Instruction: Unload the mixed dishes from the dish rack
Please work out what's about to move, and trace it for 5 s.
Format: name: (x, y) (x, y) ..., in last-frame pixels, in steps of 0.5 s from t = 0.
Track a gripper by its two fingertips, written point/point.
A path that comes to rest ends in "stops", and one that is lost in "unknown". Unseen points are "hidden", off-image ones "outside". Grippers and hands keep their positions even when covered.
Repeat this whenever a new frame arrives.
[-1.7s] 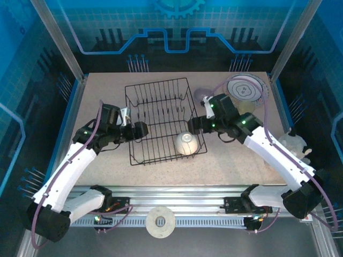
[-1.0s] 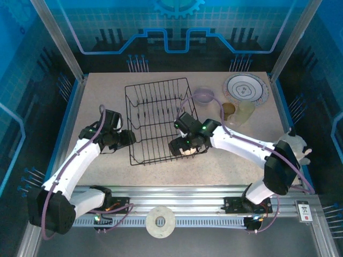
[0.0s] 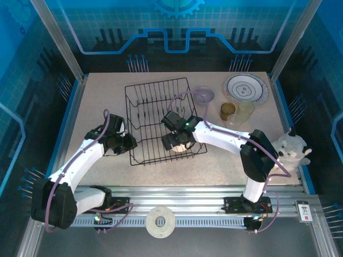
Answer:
white ceramic bowl: (180, 141) (176, 140) (171, 140) (170, 140) (170, 139) (169, 138) (169, 138) (168, 137) (167, 139) (166, 142) (166, 143)
robot's left gripper: (132, 147)/(135, 145) (130, 147)/(137, 144) (123, 137)/(139, 131) (140, 136)/(153, 131) (147, 137)/(161, 133) (149, 137)/(163, 133) (150, 138)/(163, 131) (151, 141)/(164, 133) (151, 141)/(164, 134) stops
robot's right gripper: (169, 144)/(186, 137) (160, 142)/(178, 134) (171, 134)/(189, 131) (172, 137)/(188, 137) (171, 136)/(184, 137) (173, 135)/(182, 137) (176, 133)/(181, 136) (176, 133)/(180, 135) (175, 134)/(183, 137) (173, 140)/(186, 142) (170, 138)/(184, 139)

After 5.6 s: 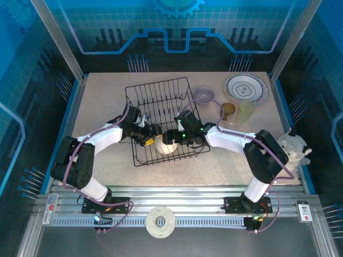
robot's left gripper: (154, 141)/(162, 135) (153, 140)/(162, 134) (153, 140)/(165, 131) (152, 139)/(163, 130) (151, 140)/(163, 131) (150, 140)/(162, 131) (150, 138)/(162, 129) (150, 140)/(162, 131) (150, 140)/(162, 131) (150, 139)/(161, 129) (146, 137)/(158, 128)
robot's right gripper: (165, 140)/(179, 140) (167, 138)/(177, 139) (170, 134)/(176, 136) (171, 133)/(176, 135) (172, 132)/(175, 134) (170, 134)/(177, 137) (167, 141)/(179, 143) (166, 140)/(178, 141) (162, 140)/(175, 141) (166, 139)/(173, 140) (168, 135)/(173, 137)

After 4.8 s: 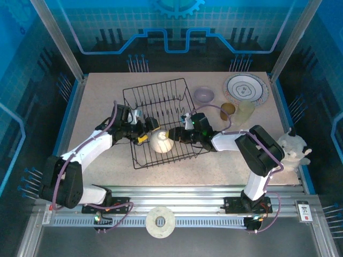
white ceramic bowl: (161, 141) (161, 141) (161, 140) (160, 139) (161, 137) (162, 137) (161, 133) (159, 129) (162, 122) (166, 124) (171, 127)
robot's left gripper: (147, 136)/(159, 127) (148, 140)/(162, 132) (151, 145)/(164, 136) (152, 144)/(162, 135) (155, 140)/(160, 134) (158, 136)/(160, 134) (161, 134)/(162, 134) (162, 125)/(162, 125) (168, 123)/(169, 123) (169, 136)/(170, 136) (171, 140)/(171, 141)
robot's right gripper: (168, 136)/(173, 137) (168, 135)/(173, 136) (168, 134)/(172, 135) (168, 132)/(172, 134) (169, 131)/(173, 133) (169, 133)/(174, 135) (171, 137)/(176, 139) (175, 122)/(185, 124) (184, 119)/(200, 119) (187, 115)/(203, 113) (173, 121)/(187, 116)

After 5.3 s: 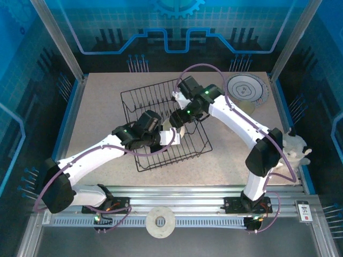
white ceramic bowl: (174, 128) (174, 130) (175, 129) (175, 130) (189, 107) (201, 89) (202, 91) (204, 93) stops
robot's left gripper: (172, 141)/(172, 142) (173, 143)/(173, 143) (174, 142)/(174, 142) (175, 126)/(177, 147) (159, 113)/(173, 133) (145, 132)/(161, 143) (142, 139)/(158, 148) (142, 139)/(158, 147) (142, 138)/(158, 146) (136, 135)/(153, 141) (119, 129)/(139, 129)
robot's right gripper: (174, 125)/(186, 119) (179, 127)/(188, 122) (181, 125)/(182, 124) (182, 130)/(183, 129) (199, 111)/(200, 111) (210, 89)/(211, 89) (213, 92)/(214, 92) (213, 95)/(214, 95) (212, 95)/(214, 96) (207, 89)/(217, 92) (217, 82)/(234, 88)

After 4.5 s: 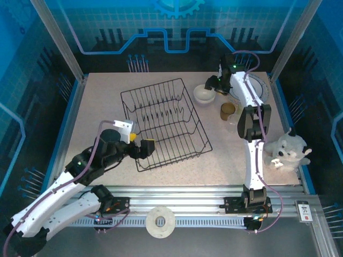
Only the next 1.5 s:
robot's left gripper: (136, 136)/(153, 141) (119, 129)/(139, 129) (108, 135)/(129, 133) (102, 130)/(122, 127)
robot's right gripper: (207, 89)/(217, 92) (216, 82)/(233, 87) (233, 126)/(251, 129) (229, 126)/(247, 127)

